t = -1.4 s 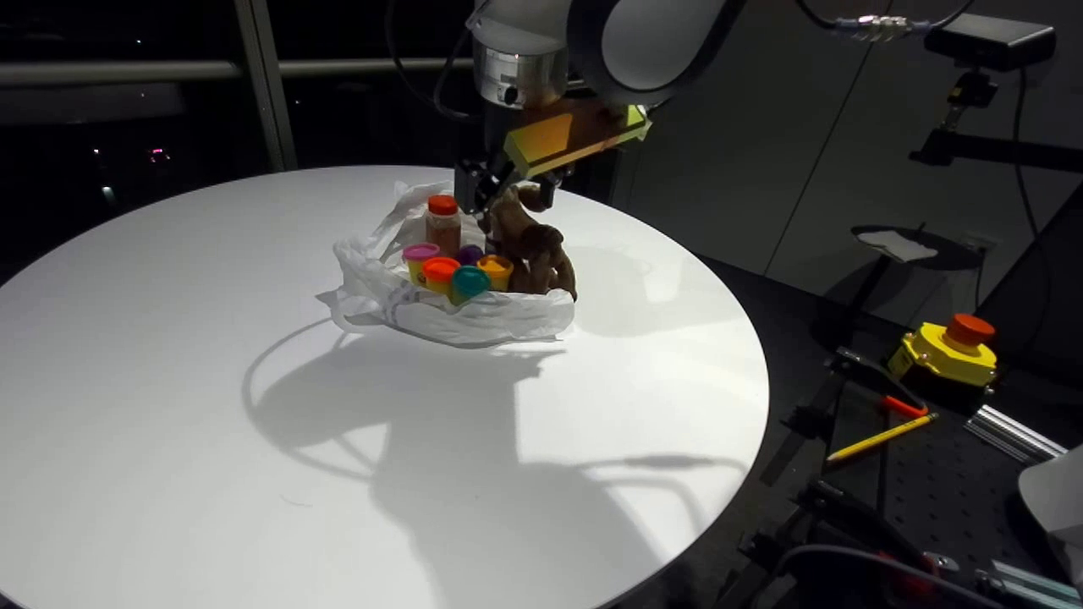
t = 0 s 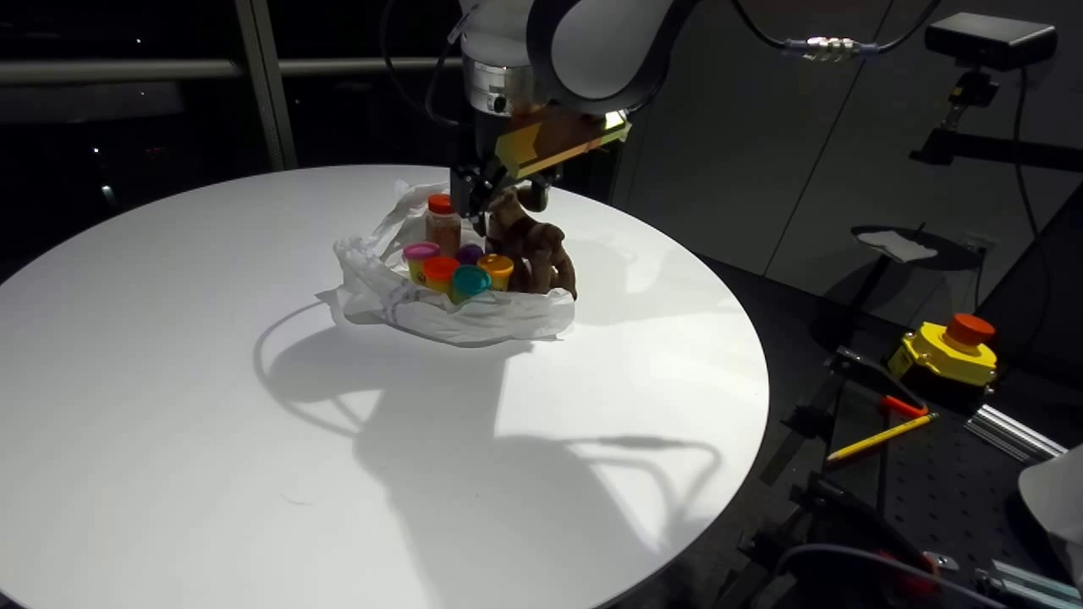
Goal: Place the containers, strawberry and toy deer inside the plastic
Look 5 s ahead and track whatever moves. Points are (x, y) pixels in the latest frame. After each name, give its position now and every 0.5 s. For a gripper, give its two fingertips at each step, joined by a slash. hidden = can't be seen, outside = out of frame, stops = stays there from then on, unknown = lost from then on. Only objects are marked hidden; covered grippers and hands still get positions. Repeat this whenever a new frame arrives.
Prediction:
brown plush toy deer: (531, 249) (531, 242) (530, 236) (528, 229) (503, 208) (488, 201) (487, 211) (485, 220) stops
gripper: (533, 207)/(481, 231) (556, 214)/(507, 241) (570, 241)/(539, 258) (552, 229)/(544, 233) (527, 191)/(520, 194) (510, 221)/(503, 226) (517, 220)/(501, 232) (501, 187)/(453, 214) (498, 175)/(440, 204) (520, 71)/(446, 90) (649, 13)/(578, 11)

